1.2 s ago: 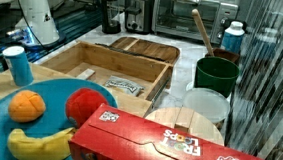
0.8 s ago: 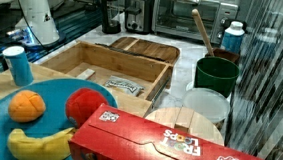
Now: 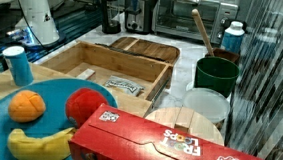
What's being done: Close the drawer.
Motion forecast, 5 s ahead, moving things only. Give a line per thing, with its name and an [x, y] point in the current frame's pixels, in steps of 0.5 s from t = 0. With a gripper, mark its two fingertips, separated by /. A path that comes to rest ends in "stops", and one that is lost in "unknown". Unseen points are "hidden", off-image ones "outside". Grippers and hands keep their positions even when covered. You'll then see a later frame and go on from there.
wooden drawer with black handle: [108, 74] [108, 74] [108, 74] [108, 74] [108, 74] [108, 74] [108, 74] [101, 80] [94, 86] [87, 92] [80, 98]
robot gripper: [134, 11]/[136, 10] [136, 16]/[138, 15] [138, 21]/[140, 19] [143, 28]/[145, 26] [144, 36]/[146, 35] [137, 45]/[139, 43] [130, 53]/[132, 51] [124, 58]/[126, 57] [118, 64]/[120, 62] [112, 69]/[114, 67] [105, 75]/[107, 73]

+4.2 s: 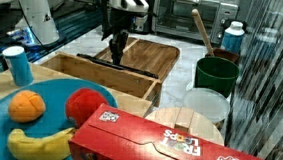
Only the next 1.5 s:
wooden drawer with black handle: [91, 88] [84, 94] [77, 101] [70, 107]
robot gripper: [115, 66]/[118, 64] [109, 71]/[111, 69] [102, 77]/[105, 75] [96, 82]/[99, 80]

